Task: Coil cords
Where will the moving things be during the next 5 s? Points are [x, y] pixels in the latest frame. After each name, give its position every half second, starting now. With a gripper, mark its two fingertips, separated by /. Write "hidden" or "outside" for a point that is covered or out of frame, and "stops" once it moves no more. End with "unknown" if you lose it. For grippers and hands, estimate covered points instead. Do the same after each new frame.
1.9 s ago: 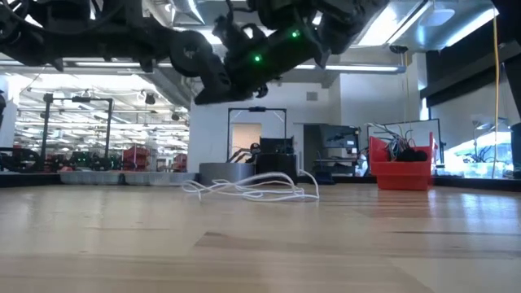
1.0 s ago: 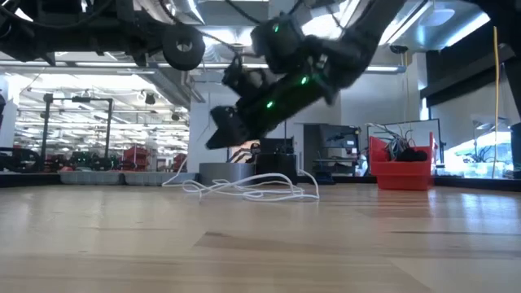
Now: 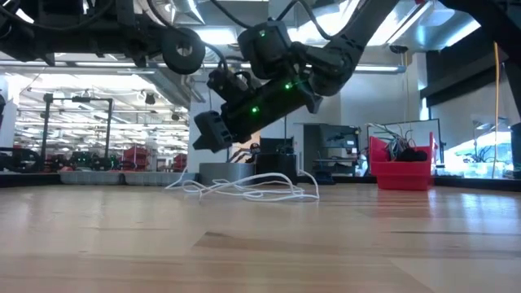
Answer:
black spool: [184, 51] [183, 35] [186, 36] [188, 42] [187, 65] [190, 88] [187, 79] [185, 72] [184, 75] [177, 50] [176, 48]
robot's left gripper: [187, 37]/[187, 37] [183, 19]/[183, 19] [184, 21]/[184, 21] [188, 36]/[188, 36] [190, 64]/[190, 64] [194, 82]/[194, 82] [191, 63]/[191, 63] [188, 54]/[188, 54] [190, 56]/[190, 56] [188, 30]/[188, 30] [188, 28]/[188, 28]
robot's right gripper: [194, 148]/[198, 147] [187, 134]/[187, 134] [180, 127]/[180, 127] [168, 124]/[168, 124] [155, 123]/[155, 123] [175, 120]/[176, 120] [224, 99]/[232, 97] [218, 126]/[226, 124] [229, 99]/[235, 97] [200, 27]/[207, 33] [195, 32]/[202, 39]

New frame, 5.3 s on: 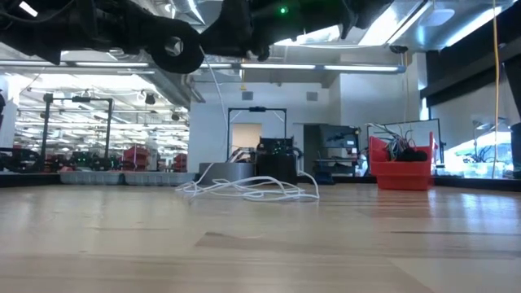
white cord: [243, 178] [243, 178] [242, 177] [242, 173] [242, 173] [242, 173] [242, 173] [242, 173] [241, 173] [236, 173] [232, 173]
black spool: [176, 47] [175, 49] [195, 30] [212, 3] [214, 2] [212, 2] [210, 2] [208, 1] [208, 1] [213, 30] [218, 59]
robot's left gripper: [188, 27]/[188, 27] [188, 29]/[188, 29] [182, 44]/[181, 43] [197, 68]/[195, 68] [222, 102]/[222, 106] [213, 107]/[210, 114] [217, 105]/[217, 109] [219, 117]/[218, 121] [214, 122]/[214, 122] [179, 82]/[179, 82] [161, 44]/[161, 44]
robot's right gripper: [191, 45]/[198, 50] [192, 45]/[193, 45] [212, 15]/[212, 15] outside outside outside outside outside outside outside [239, 60]/[239, 60]

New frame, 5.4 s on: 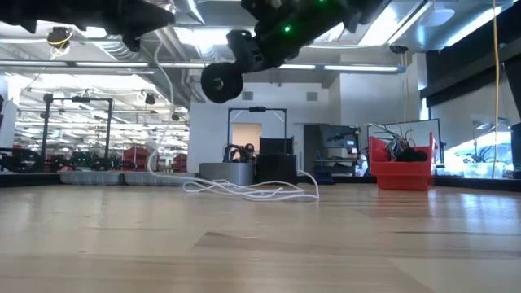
black spool: [221, 82] [211, 73] [208, 30] [216, 15] [226, 9] [231, 12] [226, 47] [222, 86] [219, 90] [214, 90] [209, 88]
robot's left gripper: [174, 20]/[174, 20] [212, 55]/[212, 55] [217, 102]/[217, 102] [210, 120]/[210, 120] [208, 125]/[208, 125] [205, 122]/[205, 123] [177, 76]/[177, 76] [176, 39]/[175, 39] [208, 42]/[208, 42] [224, 80]/[224, 80] [212, 43]/[212, 43]
robot's right gripper: [231, 75]/[231, 74] [221, 68]/[221, 68] [219, 17]/[220, 18] [234, 4]/[234, 5] outside outside [232, 47]/[232, 47] [232, 84]/[232, 84] [228, 83]/[228, 83] [218, 68]/[218, 68] [221, 76]/[221, 76]

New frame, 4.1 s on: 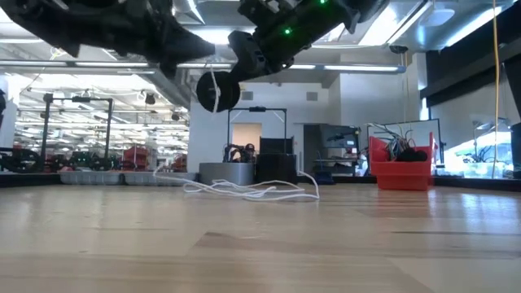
black spool: [218, 91] [213, 90] [208, 88] [202, 84] [200, 78] [201, 73] [198, 49] [194, 23] [201, 27] [215, 31] [214, 42]
robot's left gripper: [215, 49]/[215, 49] [223, 77]/[223, 76] [214, 50]/[214, 50] [214, 54]/[214, 54] [218, 52]/[218, 52] [218, 40]/[218, 40] [214, 65]/[214, 65] [214, 85]/[214, 85] [210, 127]/[210, 127] [210, 123]/[210, 123] [206, 119]/[206, 119]
robot's right gripper: [228, 82]/[228, 82] [220, 72]/[220, 72] [215, 70]/[215, 71] [211, 75]/[212, 75] [212, 68]/[212, 68] [213, 64]/[213, 64] [207, 47]/[207, 47] [207, 3]/[208, 3] [209, 10]/[209, 10] [227, 10]/[227, 10] [223, 23]/[223, 23]

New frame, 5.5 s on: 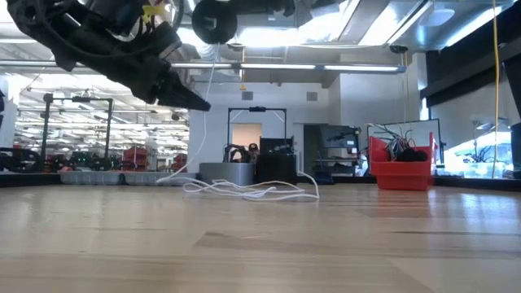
black spool: [214, 21] [213, 22] [213, 21] [211, 15] [211, 13] [211, 15] [211, 18] [213, 31] [212, 64] [208, 73] [204, 83]
robot's left gripper: [207, 117]/[207, 117] [209, 112]/[209, 112] [208, 113]/[208, 114] [208, 115]/[207, 116] [211, 116]/[209, 116] [210, 120]/[210, 120] [194, 117]/[194, 117] [168, 85]/[168, 85] [161, 59]/[161, 59] [164, 37]/[164, 36] [191, 43]/[191, 43]
robot's right gripper: [225, 10]/[225, 10] [223, 12]/[224, 12] [223, 12]/[223, 12] [222, 8]/[222, 8] [221, 6]/[222, 7] [222, 7]/[222, 8] [221, 6]/[221, 7] [224, 20]/[224, 20] [222, 56]/[222, 56] [222, 75]/[222, 75] [213, 73]/[214, 73]

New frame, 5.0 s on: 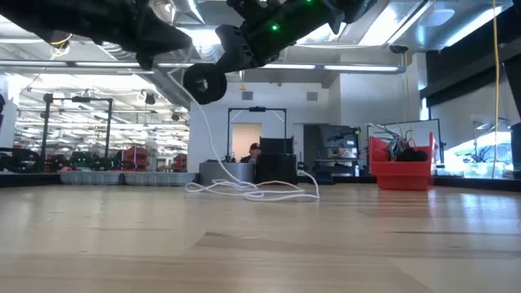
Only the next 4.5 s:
white cord: [235, 169] [237, 169] [243, 165] [261, 161] [269, 159] [269, 159] [268, 159] [265, 160] [263, 161] [243, 165]
black spool: [204, 83] [200, 70] [196, 32] [199, 0] [201, 2] [202, 2] [201, 2] [201, 2] [200, 2] [187, 15]
robot's left gripper: [191, 43]/[191, 43] [212, 71]/[212, 71] [214, 86]/[214, 86] [210, 104]/[210, 104] [219, 62]/[217, 55] [241, 41]/[239, 31] [267, 31]/[264, 21] [266, 41]/[266, 41] [242, 73]/[242, 73] [177, 100]/[177, 100]
robot's right gripper: [213, 73]/[214, 73] [210, 63]/[210, 63] [208, 20]/[208, 20] outside outside outside outside outside outside [193, 15]/[193, 15]

